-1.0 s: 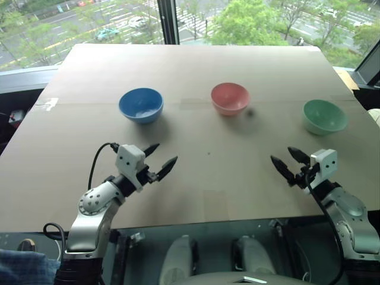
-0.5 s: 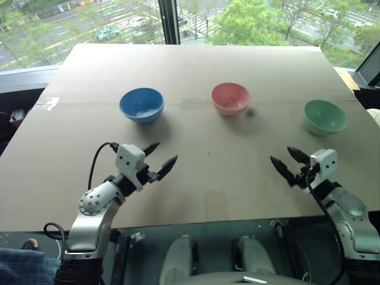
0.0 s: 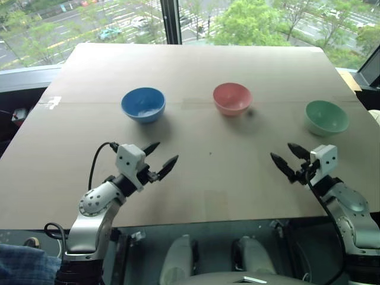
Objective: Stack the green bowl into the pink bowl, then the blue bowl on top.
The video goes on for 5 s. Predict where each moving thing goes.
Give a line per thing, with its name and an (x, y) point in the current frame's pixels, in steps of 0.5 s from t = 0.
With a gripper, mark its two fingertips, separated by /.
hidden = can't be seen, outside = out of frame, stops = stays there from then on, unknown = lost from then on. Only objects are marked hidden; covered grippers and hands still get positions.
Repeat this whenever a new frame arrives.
pink bowl: (230, 99) (230, 99) (229, 99) (226, 98) (227, 103) (216, 134) (217, 141) (217, 145) stops
green bowl: (325, 117) (325, 117) (325, 117) (325, 117) (325, 117) (325, 117) (325, 117) (325, 117) (321, 115) (313, 109) (284, 104)
left gripper: (160, 142)/(179, 155) (153, 142)/(173, 153) (145, 141)/(166, 154) (144, 144)/(166, 157) (150, 142)/(171, 156) (163, 136)/(181, 152) (169, 135)/(185, 152) (180, 125)/(196, 144) (192, 119)/(207, 140) (190, 121)/(206, 142) (184, 125)/(198, 146)
right gripper: (287, 143)/(270, 153) (254, 114)/(243, 133) (232, 107)/(226, 123) (226, 103)/(221, 116) (225, 112)/(220, 124) (219, 145)/(214, 158) (232, 137)/(227, 161) (293, 114)/(280, 136) (315, 112)/(302, 126) (304, 110)/(294, 122) (277, 109)/(268, 121)

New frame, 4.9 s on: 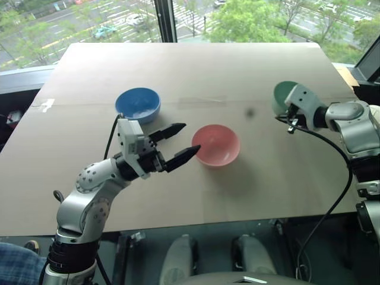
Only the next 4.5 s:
green bowl: (292, 100) (253, 122) (214, 144) (219, 144) stops
blue bowl: (141, 106) (141, 106) (141, 106) (141, 106) (141, 106) (140, 105) (140, 102) (169, 100) (214, 109) (221, 136)
left gripper: (186, 124)/(201, 145) (174, 129)/(189, 148) (163, 134)/(176, 152) (154, 118)/(171, 133) (142, 113)/(162, 125) (139, 109)/(157, 120) (145, 108)/(160, 116) (172, 111)/(184, 118) (216, 125)/(220, 135) (228, 134)/(225, 156)
right gripper: (284, 107)/(275, 118) (248, 117)/(241, 135) (211, 128)/(207, 153) (255, 108)/(247, 129) (277, 114)/(268, 136) (282, 115)/(273, 138) (284, 115)/(274, 137) (285, 116)/(274, 138) (281, 117)/(271, 139) (281, 117)/(271, 139)

